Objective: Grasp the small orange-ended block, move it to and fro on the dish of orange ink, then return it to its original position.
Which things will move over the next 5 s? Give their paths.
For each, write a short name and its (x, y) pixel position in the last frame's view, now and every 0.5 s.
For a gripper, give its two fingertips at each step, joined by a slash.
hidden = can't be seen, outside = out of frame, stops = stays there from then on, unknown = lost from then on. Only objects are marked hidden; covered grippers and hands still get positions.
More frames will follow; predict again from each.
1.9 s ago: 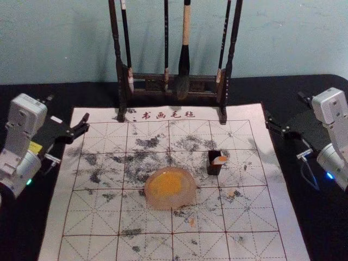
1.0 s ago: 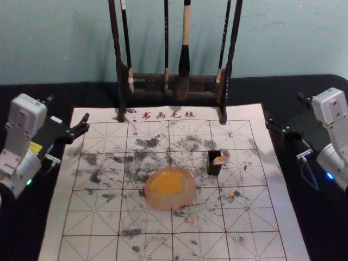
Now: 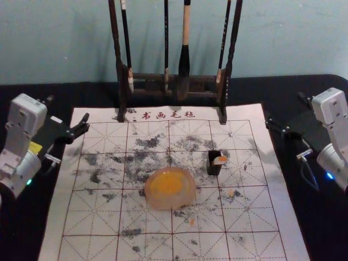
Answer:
robot's right gripper: (266, 112)/(297, 94) (266, 112)/(297, 94) (253, 116)/(281, 94) (229, 147)/(248, 115) (229, 172)/(235, 134) (221, 178)/(222, 140) (219, 175)/(217, 138) (216, 172)/(211, 136) stops

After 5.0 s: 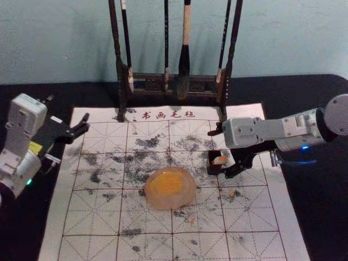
small orange-ended block: (217, 162) (217, 162) (218, 156) (217, 154) (217, 154) (215, 150) (215, 149) (207, 149) (198, 149) (190, 152) (184, 160)
robot's right gripper: (215, 171)/(209, 135) (214, 167)/(209, 139) (213, 157)/(211, 148) (213, 155)/(212, 150) (213, 155)/(212, 150) (210, 150)/(209, 144) (211, 149)/(210, 143) (213, 147)/(213, 141) (204, 138)/(204, 132) (183, 150)/(182, 144) (173, 164)/(172, 158)

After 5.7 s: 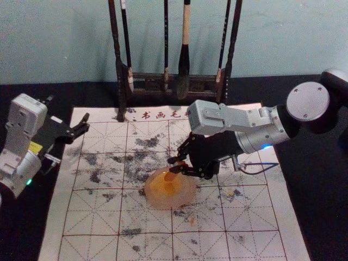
small orange-ended block: (175, 171) (174, 172) (174, 172) (178, 173) (182, 176) (180, 182) (171, 185) (164, 180) (162, 173) (167, 170) (173, 169)
robot's right gripper: (171, 169)/(170, 164) (170, 170)/(169, 165) (170, 170)/(169, 165) (174, 170)/(173, 164) (180, 174)/(179, 169) (179, 182)/(177, 176) (170, 185)/(168, 179) (162, 181)/(160, 175) (159, 171)/(157, 166) (163, 167)/(162, 162) (169, 167)/(168, 161)

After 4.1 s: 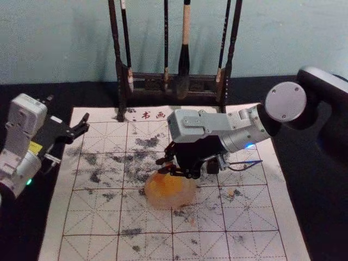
small orange-ended block: (162, 171) (168, 170) (175, 169) (180, 172) (182, 179) (173, 184) (167, 182) (163, 179) (165, 177) (170, 174) (175, 172)
robot's right gripper: (159, 171)/(158, 165) (164, 167)/(163, 161) (171, 167)/(169, 161) (177, 170)/(175, 164) (179, 177)/(178, 172) (171, 183)/(170, 178) (163, 183)/(162, 177) (160, 179)/(158, 173) (161, 175)/(159, 169) (167, 170)/(165, 165) (172, 169)/(170, 164)

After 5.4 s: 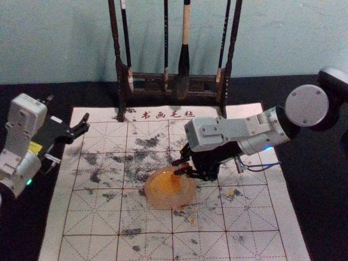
small orange-ended block: (178, 173) (180, 181) (173, 181) (166, 182) (162, 179) (166, 174) (172, 171) (173, 168) (178, 156) (198, 149) (212, 145)
robot's right gripper: (175, 172)/(174, 166) (177, 179)/(175, 173) (171, 186)/(169, 180) (164, 185)/(162, 179) (159, 178)/(157, 172) (162, 172)/(160, 166) (168, 170)/(166, 164) (168, 168)/(166, 162) (171, 154)/(170, 148) (192, 145)/(191, 139) (213, 143)/(213, 137)

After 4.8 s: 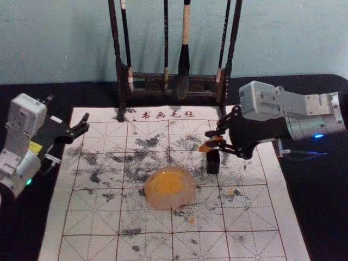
small orange-ended block: (210, 144) (214, 146) (217, 147) (220, 148) (219, 149) (218, 151) (216, 153) (216, 155) (216, 160) (216, 163) (216, 163)
robot's right gripper: (206, 143)/(206, 137) (219, 148)/(219, 142) (221, 150)/(220, 144) (216, 146)/(216, 140) (214, 147)/(214, 141) (214, 151)/(213, 145) (211, 152)/(211, 146) (211, 152)/(210, 146) (211, 160)/(208, 139) (212, 167)/(208, 132) (198, 125)/(207, 89)

